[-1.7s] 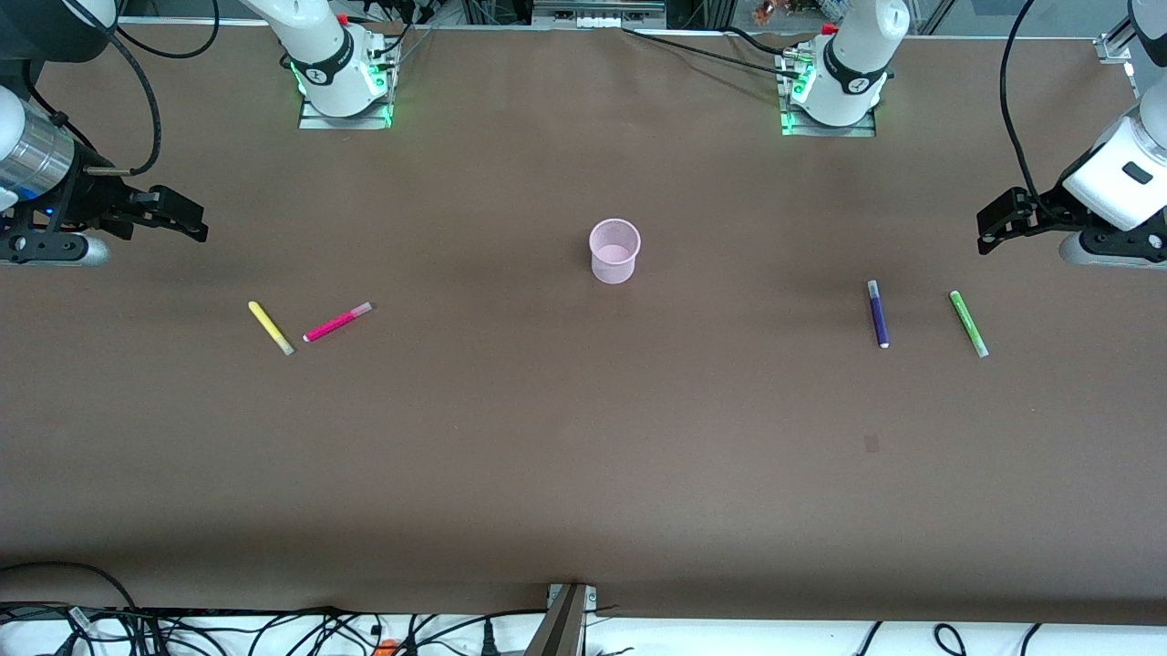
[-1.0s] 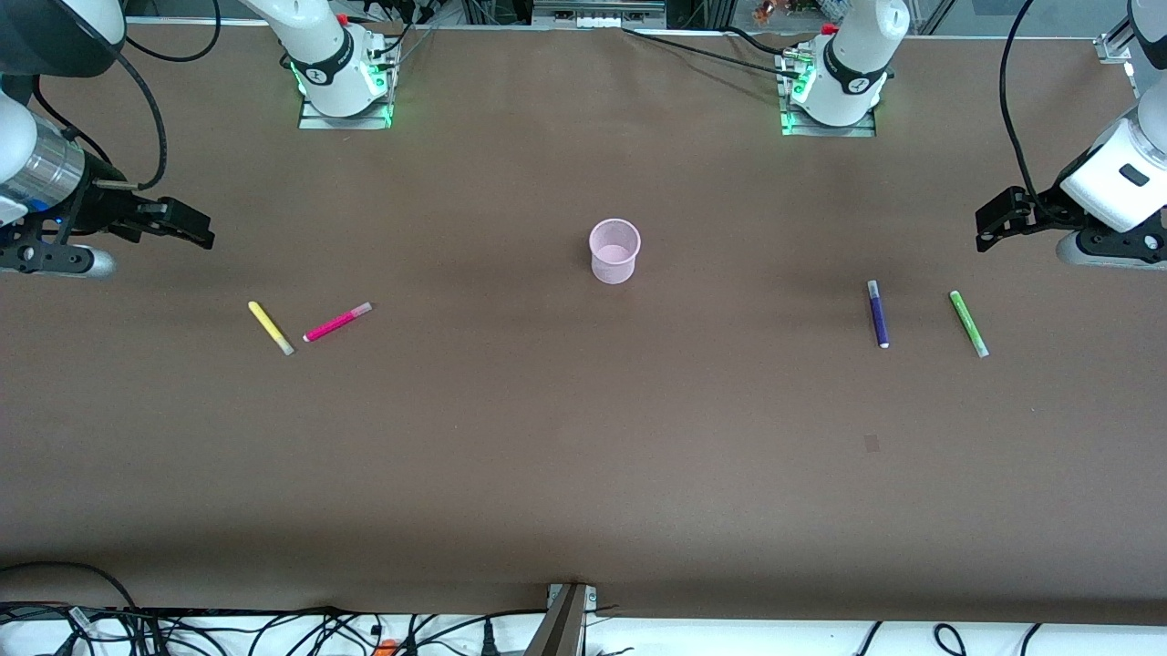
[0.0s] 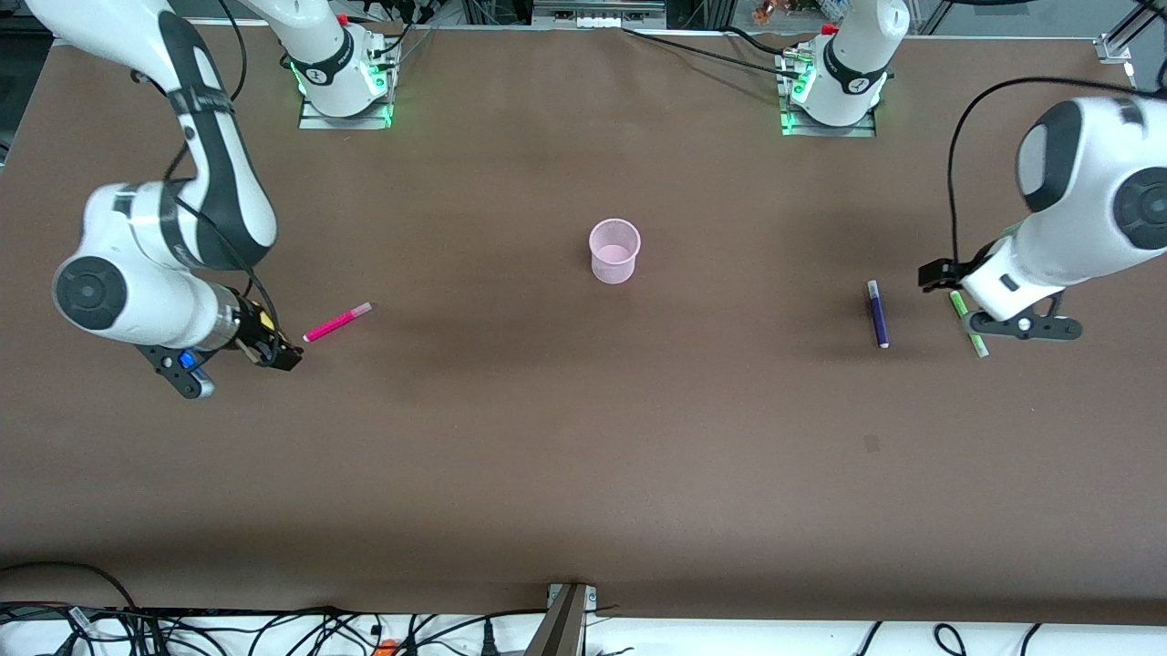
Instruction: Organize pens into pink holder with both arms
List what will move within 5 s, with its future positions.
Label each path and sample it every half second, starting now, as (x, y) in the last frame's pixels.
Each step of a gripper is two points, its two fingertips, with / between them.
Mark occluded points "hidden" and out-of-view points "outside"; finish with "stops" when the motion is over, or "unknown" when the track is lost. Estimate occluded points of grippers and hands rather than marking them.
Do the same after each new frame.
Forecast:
pink pen: (337, 323) (337, 323) (337, 323) (337, 323) (337, 323) (337, 322) (333, 316) (317, 304) (308, 297) stops
purple pen: (877, 313) (877, 313) (877, 313) (877, 313) (878, 313) (880, 308) (866, 287) (786, 259) (668, 249) (594, 239) (601, 242)
robot's left gripper: (926, 286)/(987, 291) (885, 316)/(938, 322) (858, 335)/(906, 341) (867, 338)/(889, 341) (869, 338)/(886, 340) (873, 339)/(882, 340) (868, 319)/(878, 321) (757, 279)/(765, 286) (641, 247)/(643, 258) (572, 232)/(572, 243) (566, 229)/(565, 239)
robot's right gripper: (262, 316)/(297, 354) (291, 318)/(316, 358) (303, 316)/(324, 349) (311, 322)/(326, 345) (311, 324)/(322, 343) (315, 327)/(324, 340) (315, 330)/(319, 337) (286, 317)/(292, 324) stops

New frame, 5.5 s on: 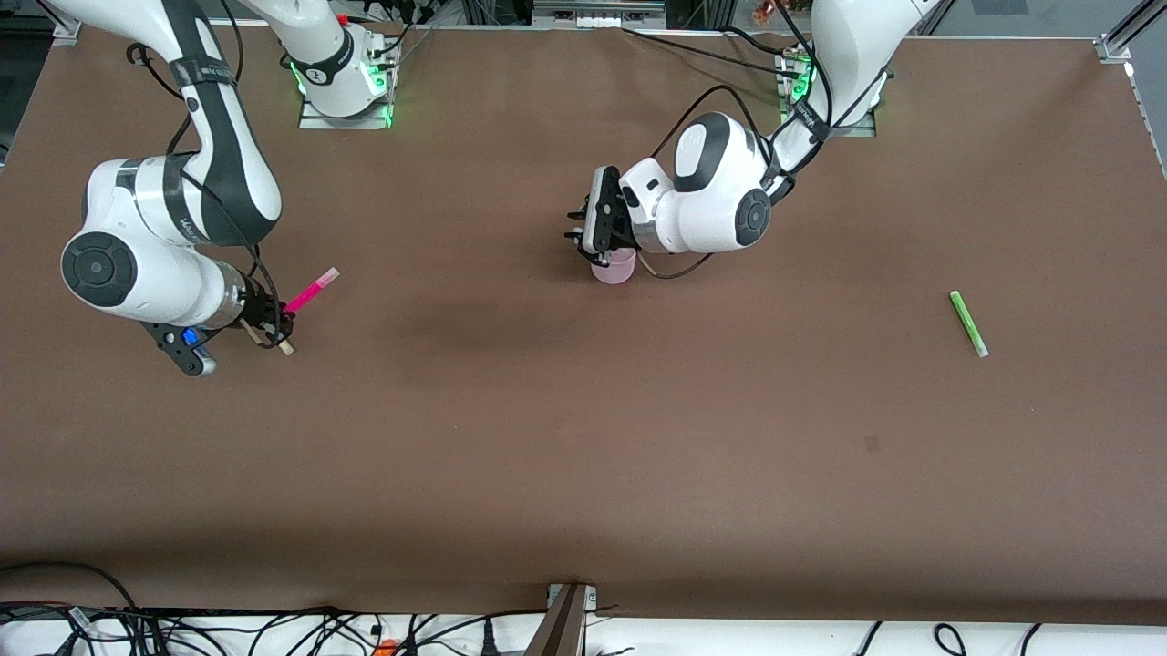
pink pen: (308, 293) (336, 278) (416, 255) (500, 243) (561, 251) (585, 253) (593, 248) (596, 244) (600, 244) (610, 252) (614, 257)
robot's left gripper: (571, 218)/(568, 235) (592, 178)/(587, 233) (659, 165)/(673, 221) (834, 253)/(873, 302) (953, 286)/(1014, 334) (991, 302)/(1070, 324) (998, 279)/(1074, 291) (1002, 244)/(1080, 254) (993, 245)/(1071, 257) stops
robot's right gripper: (282, 310)/(288, 318) (294, 298)/(301, 306) (394, 266)/(400, 275) (477, 246)/(482, 255) (541, 255)/(546, 263) (567, 259)/(572, 267) (581, 246)/(586, 253) (582, 246)/(587, 252) (586, 241)/(592, 248) (577, 234)/(602, 263) (486, 221)/(534, 261)

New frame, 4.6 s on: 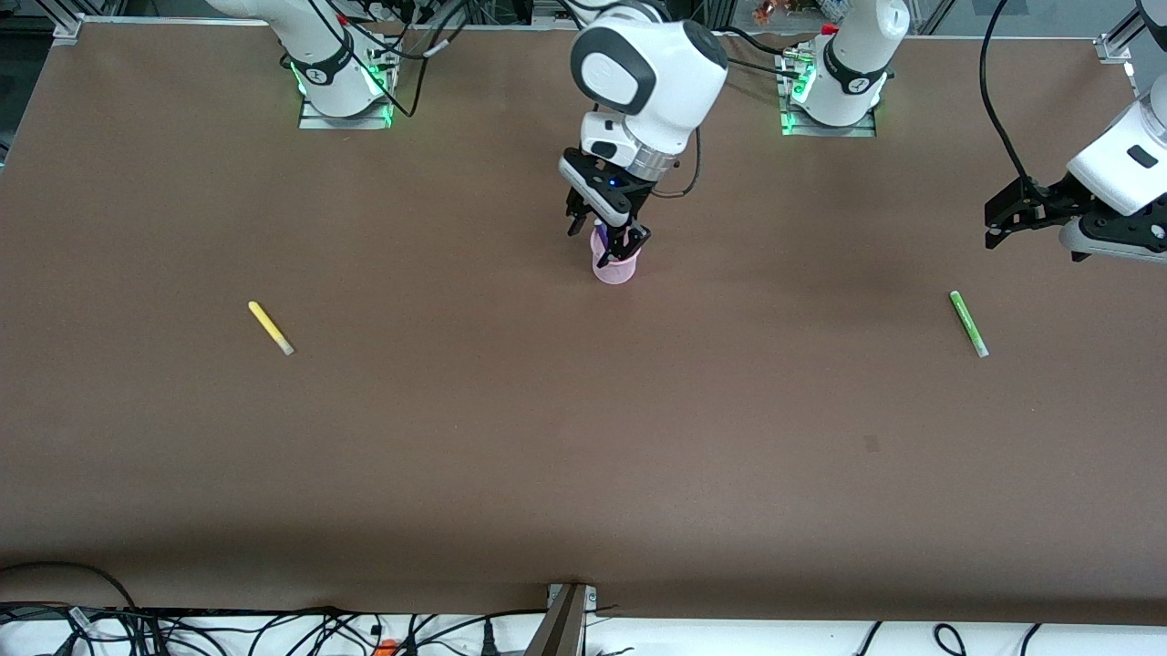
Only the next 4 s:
robot's right gripper: (573, 234)/(601, 264) (434, 217)/(490, 254) (223, 216)/(295, 233) (149, 238)/(214, 234) (148, 250)/(210, 245) (132, 265)/(199, 263) (110, 268)/(178, 267) stops

